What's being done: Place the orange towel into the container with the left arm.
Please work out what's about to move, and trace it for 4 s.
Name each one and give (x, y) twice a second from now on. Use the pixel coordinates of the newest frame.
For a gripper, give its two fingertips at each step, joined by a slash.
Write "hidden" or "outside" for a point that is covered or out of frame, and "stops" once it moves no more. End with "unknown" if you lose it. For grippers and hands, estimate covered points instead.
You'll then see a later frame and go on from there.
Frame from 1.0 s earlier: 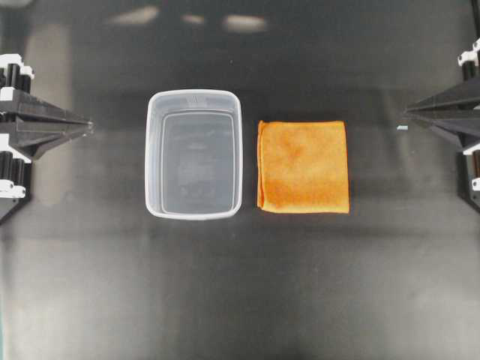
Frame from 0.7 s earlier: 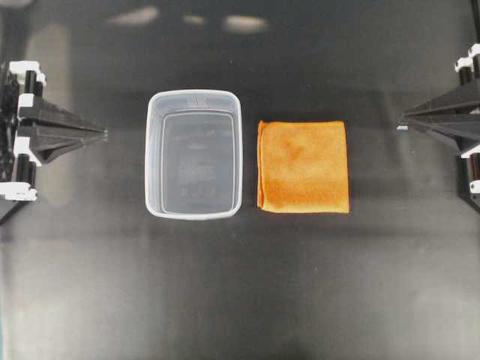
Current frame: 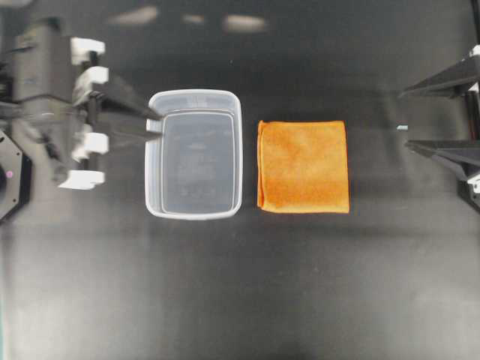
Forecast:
orange towel: (303, 166) (303, 166) (303, 166) (303, 168) (297, 168) (272, 147) (244, 145) (214, 154) (197, 160)
robot's left gripper: (157, 114)/(157, 136) (256, 101)/(255, 158) (305, 130)/(302, 179) (303, 142)/(299, 186) (296, 174)/(295, 180) (303, 137)/(301, 146) (202, 137)/(201, 146) (184, 144)/(183, 152) (185, 121)/(176, 174)
robot's right gripper: (414, 147)/(407, 84) (448, 140)/(441, 75) (459, 140)/(452, 73) (459, 140)/(451, 74) (459, 140)/(451, 74) (457, 141)/(449, 76) stops

